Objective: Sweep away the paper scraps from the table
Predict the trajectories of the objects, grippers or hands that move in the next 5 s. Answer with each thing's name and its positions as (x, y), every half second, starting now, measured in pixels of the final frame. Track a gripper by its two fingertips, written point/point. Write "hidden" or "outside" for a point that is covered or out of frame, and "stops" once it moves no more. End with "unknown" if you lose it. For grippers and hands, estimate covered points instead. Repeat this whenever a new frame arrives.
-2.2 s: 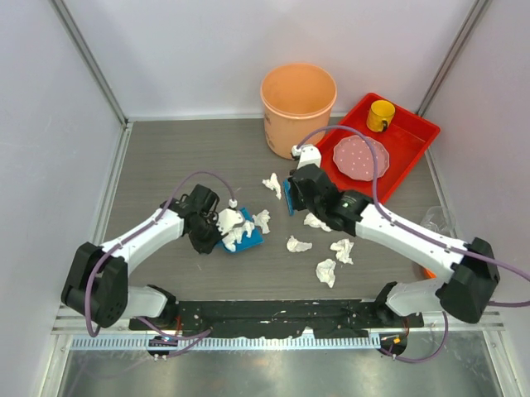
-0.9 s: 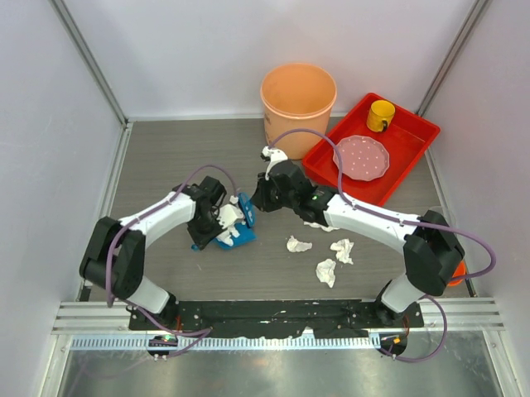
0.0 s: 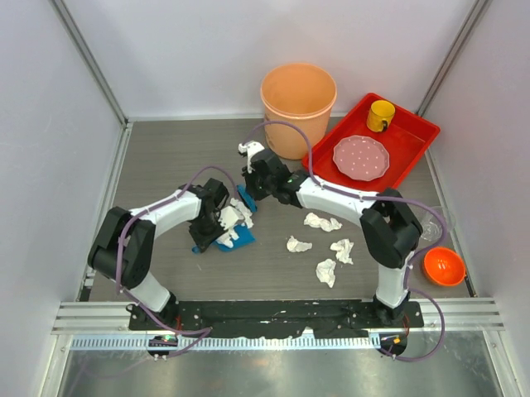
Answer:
blue dustpan: (229, 233) (227, 226) (233, 214) (238, 201) (234, 200) (229, 199) (228, 199) (222, 194) (210, 176) (214, 146) (217, 116)
blue hand brush: (248, 196) (241, 204) (241, 187) (245, 169) (269, 126) (293, 79) (265, 106) (241, 122) (226, 130) (249, 98) (272, 66)
orange bucket: (298, 111) (298, 111) (298, 111) (298, 111) (298, 111) (298, 111) (287, 113) (257, 122) (232, 135) (231, 137) (230, 140)
white paper scrap: (227, 237) (224, 232) (227, 219) (231, 208) (228, 209) (224, 209) (222, 209) (216, 204) (204, 189) (208, 156) (212, 124)
white paper scrap: (243, 213) (232, 217) (234, 207) (237, 196) (234, 194) (229, 194) (229, 194) (222, 188) (211, 170) (215, 138) (218, 106)
robot's left gripper: (201, 248)/(202, 250) (200, 244)/(201, 246) (209, 235)/(210, 236) (214, 224)/(215, 226) (208, 226)/(210, 227) (204, 225)/(206, 227) (203, 226)/(205, 228) (196, 222)/(198, 223) (182, 213)/(184, 214) (180, 194)/(182, 195) (193, 149)/(195, 150)
robot's right gripper: (248, 191)/(250, 190) (241, 199)/(243, 198) (245, 193)/(247, 192) (252, 165)/(254, 164) (271, 125)/(273, 124) (295, 77)/(297, 76) (274, 104)/(275, 103) (240, 126)/(241, 125) (223, 141)/(224, 140) (224, 126)/(226, 125) (269, 67)/(271, 66)

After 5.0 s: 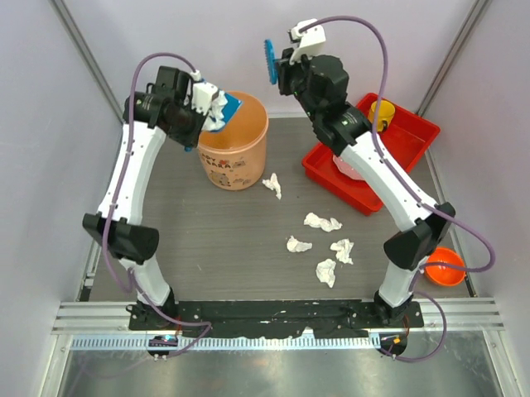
blue dustpan: (218, 113) (213, 93) (210, 80) (205, 118) (197, 183) (197, 216) (202, 225) (208, 233) (230, 245) (240, 244) (241, 241)
blue hand brush: (274, 63) (288, 68) (298, 76) (292, 104) (282, 139) (279, 163) (289, 183) (298, 202) (320, 214) (305, 208) (274, 220)
white paper scrap: (272, 185) (272, 185) (272, 185) (272, 185) (272, 185) (276, 192) (283, 207) (291, 223) (291, 224) (288, 224) (260, 227)
white paper scrap: (322, 222) (322, 222) (322, 222) (322, 222) (322, 222) (322, 222) (322, 222) (322, 222) (321, 222) (317, 222) (285, 225)
robot's left gripper: (193, 142)/(196, 144) (183, 107)/(185, 110) (179, 88)/(180, 90) (157, 81)/(159, 83) (160, 209)/(162, 211) (166, 242)/(167, 244) (172, 250)/(174, 251) (179, 253)/(181, 254) (199, 263)/(200, 265) (209, 252)/(209, 254) (209, 247)/(210, 249)
robot's right gripper: (275, 64)/(278, 63) (303, 74)/(306, 73) (308, 78)/(310, 76) (300, 132)/(302, 131) (287, 141)/(289, 141) (277, 158)/(278, 159) (286, 210)/(288, 210) (301, 199)/(303, 198) (336, 218)/(338, 218) (307, 207)/(309, 206) (264, 214)/(265, 213)

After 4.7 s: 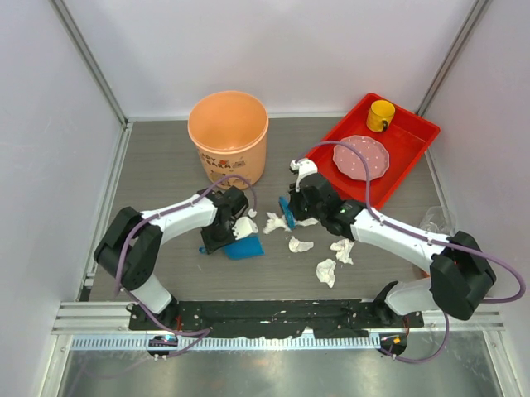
blue dustpan: (240, 243) (241, 240) (241, 239) (242, 240) (241, 226) (242, 201) (235, 146) (207, 81) (201, 77) (197, 67) (211, 153)
blue hand brush: (289, 212) (263, 226) (291, 201) (267, 223) (269, 211) (302, 180) (309, 185) (315, 189) (312, 194) (289, 210) (270, 241)
white paper scrap: (276, 222) (248, 230) (248, 230) (247, 228) (236, 223) (233, 205) (224, 154) (207, 95) (226, 131) hidden hidden
white paper scrap: (308, 219) (269, 230) (268, 229) (254, 231) (246, 222) (243, 202) (235, 149) (214, 94) (234, 134) hidden hidden
white paper scrap: (300, 245) (300, 245) (300, 245) (279, 246) (281, 241) stops
robot's left gripper: (209, 250)/(209, 252) (209, 246)/(210, 248) (210, 246)/(211, 248) (212, 248)/(213, 250) (214, 237)/(215, 239) (212, 226)/(213, 229) (206, 182)/(208, 184) (167, 106)/(169, 108) (168, 89)/(169, 92) (159, 72)/(161, 75) (179, 184)/(181, 187)
robot's right gripper: (290, 207)/(292, 206) (264, 216)/(266, 215) (295, 196)/(297, 196) (269, 218)/(271, 218) (272, 206)/(274, 205) (311, 180)/(313, 179) (313, 185)/(316, 184) (321, 189)/(323, 189) (319, 192)/(321, 191) (288, 210)/(290, 209) (276, 230)/(278, 229)

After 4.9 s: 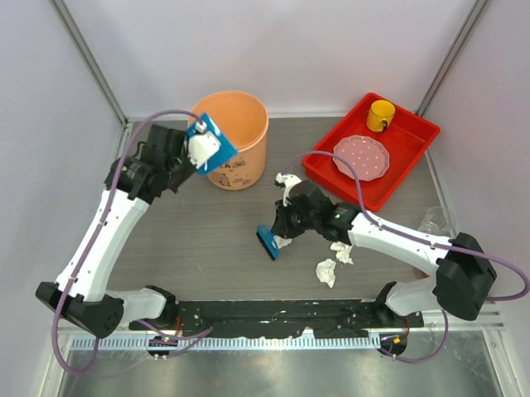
blue dustpan: (210, 146) (220, 212) (222, 221) (222, 222) (223, 225) (223, 230) (222, 233) (222, 236) (223, 238) (214, 246) (216, 246)
blue hand brush: (269, 241) (280, 243) (361, 232) (376, 196) (362, 248) (353, 260) (348, 263) (338, 274) (290, 254) (301, 230) (290, 216)
white paper scrap: (281, 241) (281, 241) (281, 241) (281, 241) (281, 241) (275, 234) (267, 225) (261, 218) stops
white paper scrap: (342, 251) (342, 251) (342, 251) (342, 251) (342, 251) (319, 249) (288, 247) (263, 244) (253, 231) stops
white paper scrap: (326, 272) (326, 272) (326, 272) (326, 272) (326, 272) (323, 274) (319, 276) (309, 274) (269, 250) (265, 248) (264, 247)
robot's left gripper: (175, 171)/(177, 173) (188, 233)/(190, 235) (191, 239)/(192, 241) (191, 240)/(192, 242) (193, 241)/(194, 243) (192, 247)/(193, 249) (192, 246)/(193, 248) (194, 251)/(195, 253) (195, 252)/(196, 254) (181, 256)/(182, 258) (184, 257)/(185, 259)
robot's right gripper: (274, 230)/(276, 230) (288, 237)/(289, 235) (352, 226)/(353, 224) (374, 178)/(377, 178) (362, 238)/(364, 238) (304, 227)/(306, 227) (320, 206)/(323, 206) (344, 272)/(346, 272) (293, 242)/(295, 243) (303, 225)/(305, 225) (290, 207)/(291, 206)

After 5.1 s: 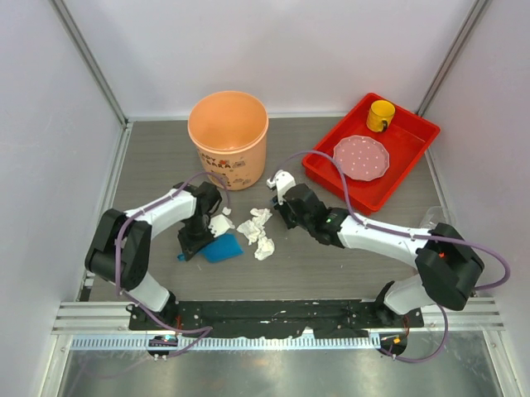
blue dustpan: (217, 245) (224, 241) (224, 242) (222, 250) (227, 247) (226, 240) (218, 229) (217, 228) (224, 230) (237, 250) (242, 241)
blue hand brush: (284, 213) (248, 223) (264, 210) (289, 246) (265, 238) (247, 244) (230, 276) (245, 262) (275, 230) (303, 208) (265, 225)
white paper scrap: (261, 218) (224, 246) (226, 248) (223, 255) (226, 251) (225, 242) (218, 231) (216, 229) (220, 234) (232, 252) (237, 245)
white paper scrap: (250, 230) (231, 275) (227, 281) (227, 281) (227, 281) (226, 282) (225, 283) hidden hidden (279, 225) (252, 228)
white paper scrap: (264, 247) (260, 247) (263, 248) (261, 248) (246, 246) (236, 236) (227, 223) (225, 223) (229, 226) (243, 248) (248, 241)
robot's left gripper: (187, 257)/(188, 259) (195, 254)/(196, 256) (195, 257)/(196, 259) (192, 260)/(192, 262) (197, 256)/(197, 258) (200, 246)/(201, 248) (196, 246)/(197, 247) (194, 245)/(195, 247) (198, 251)/(199, 252) (206, 262)/(207, 264) (211, 252)/(212, 254)
robot's right gripper: (280, 212)/(281, 211) (245, 223)/(247, 222) (270, 202)/(272, 201) (287, 242)/(289, 242) (252, 233)/(254, 233) (265, 215)/(267, 215) (233, 276)/(234, 274) (247, 250)/(249, 249) (279, 222)/(280, 221) (303, 202)/(305, 201) (266, 216)/(267, 216)

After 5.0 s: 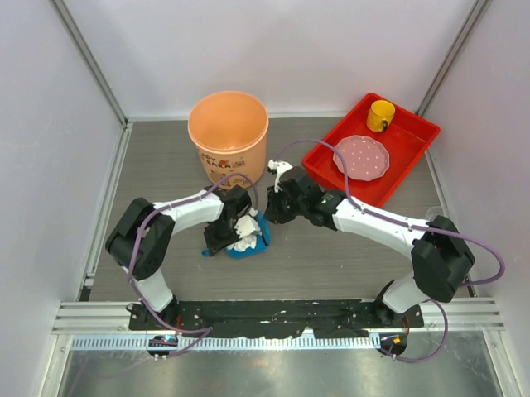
blue dustpan: (243, 241) (236, 240) (226, 246) (223, 246) (227, 243) (232, 234) (236, 223) (239, 214) (239, 188) (231, 149) (221, 114)
blue hand brush: (265, 226) (270, 217) (275, 213) (268, 219) (252, 230) (255, 222) (261, 207) (274, 189) (300, 175) (311, 180) (312, 184)
white paper scrap: (238, 245) (233, 243) (223, 248) (220, 249) (223, 247) (228, 237) (232, 226) (231, 218) (231, 194) (224, 156) (216, 121)
white paper scrap: (252, 228) (255, 226) (256, 227) (250, 228) (239, 230) (241, 222) (242, 213) (240, 205) (240, 181) (235, 146) (229, 118)
white paper scrap: (248, 241) (245, 237) (235, 244) (233, 245) (237, 242) (241, 232) (243, 221) (242, 212) (242, 188) (234, 149) (223, 113)
robot's left gripper: (211, 252)/(212, 254) (203, 248)/(204, 250) (188, 254)/(189, 256) (191, 253)/(192, 255) (194, 253)/(194, 255) (204, 249)/(205, 251) (215, 239)/(216, 240) (211, 235)/(212, 237) (211, 219)/(212, 221) (205, 186)/(207, 188) (184, 120)/(186, 122)
robot's right gripper: (267, 216)/(268, 215) (272, 209)/(274, 209) (280, 198)/(282, 198) (271, 207)/(273, 206) (255, 220)/(257, 219) (256, 215)/(258, 215) (262, 201)/(263, 200) (278, 184)/(280, 183) (311, 172)/(314, 171) (314, 180)/(316, 179) (317, 185)/(319, 184)

